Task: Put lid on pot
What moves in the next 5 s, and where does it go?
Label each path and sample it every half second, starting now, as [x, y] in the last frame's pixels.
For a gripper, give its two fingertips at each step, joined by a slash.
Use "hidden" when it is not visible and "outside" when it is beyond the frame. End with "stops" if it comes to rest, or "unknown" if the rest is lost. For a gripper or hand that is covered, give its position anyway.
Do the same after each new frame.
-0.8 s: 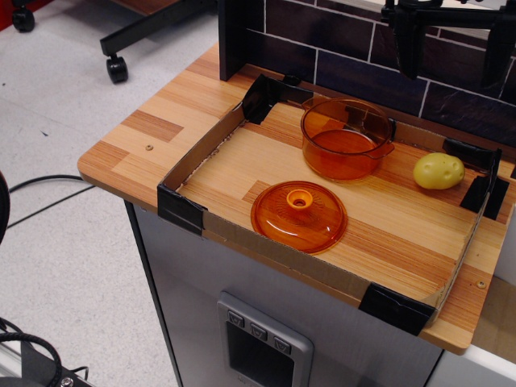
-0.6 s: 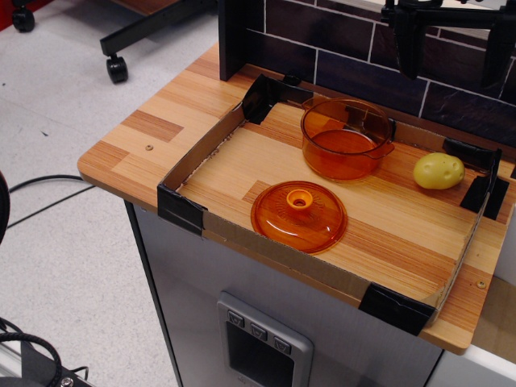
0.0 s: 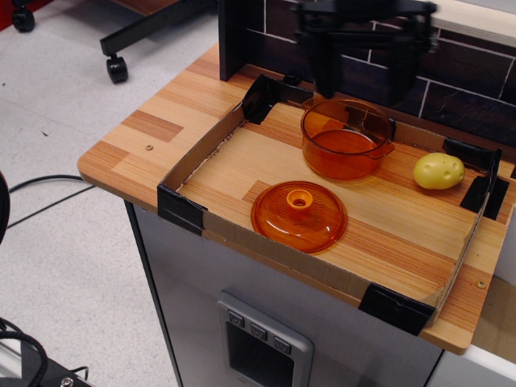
transparent orange pot lid: [299, 216] [299, 216] [299, 216] [299, 216] [299, 216] [307, 219] [314, 214] [327, 173] [340, 131] [346, 116] [343, 121]
black robot gripper: [327, 97]/[397, 102] [301, 133]/[363, 144] [284, 163]/[341, 179] [279, 185]/[334, 205] [275, 202]/[329, 224] [289, 208]/[322, 220] [297, 201]/[327, 210] [310, 159]/[342, 165] [324, 118]/[357, 120] [330, 103]/[362, 105] [327, 109]/[358, 111]

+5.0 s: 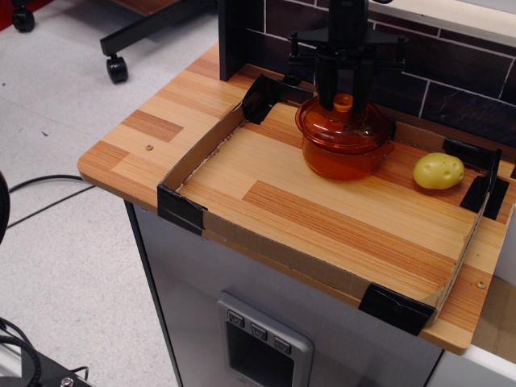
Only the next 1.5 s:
black robot gripper: [327, 109]/[358, 111] [330, 112]/[364, 114] [326, 106]/[373, 107] [322, 100]/[382, 100]

